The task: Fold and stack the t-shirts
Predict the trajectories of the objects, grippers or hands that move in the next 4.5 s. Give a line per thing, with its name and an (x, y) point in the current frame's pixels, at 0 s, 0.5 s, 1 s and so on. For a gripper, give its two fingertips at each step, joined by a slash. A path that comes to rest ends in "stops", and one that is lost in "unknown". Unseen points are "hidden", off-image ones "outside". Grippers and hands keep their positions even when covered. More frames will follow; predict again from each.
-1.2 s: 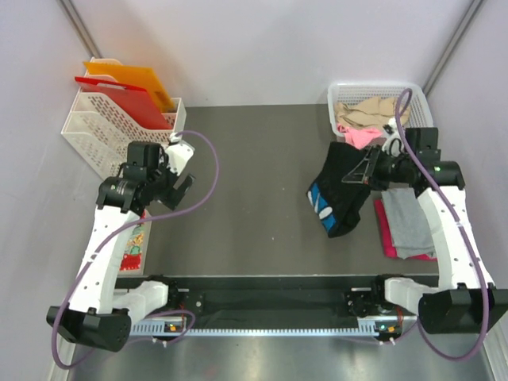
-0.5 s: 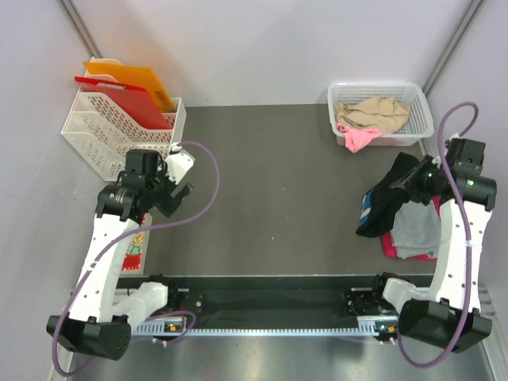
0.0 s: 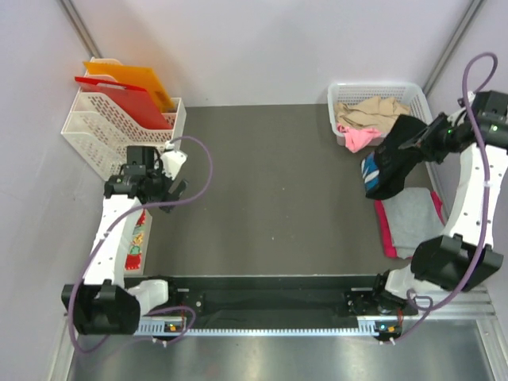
black t-shirt with blue and white print: (394, 158) (420, 181) (411, 186) (402, 188) (407, 216) (408, 226) stops
robot's left gripper: (146, 187)/(171, 203) (133, 188)/(159, 196) (132, 189)/(157, 197) (131, 191)/(156, 200) (130, 196)/(155, 204) (127, 196)/(152, 205) (123, 196)/(149, 206) (118, 202)/(144, 212) (112, 192)/(140, 200) (115, 196)/(143, 204)
robot's right gripper: (403, 149)/(405, 151) (428, 169)/(430, 171) (422, 178)/(424, 180) (414, 178)/(416, 180) (437, 224)/(439, 226) (459, 183)/(486, 208) (392, 208)/(418, 229) (384, 213)/(409, 230) (373, 138)/(401, 152) (341, 164)/(369, 172)

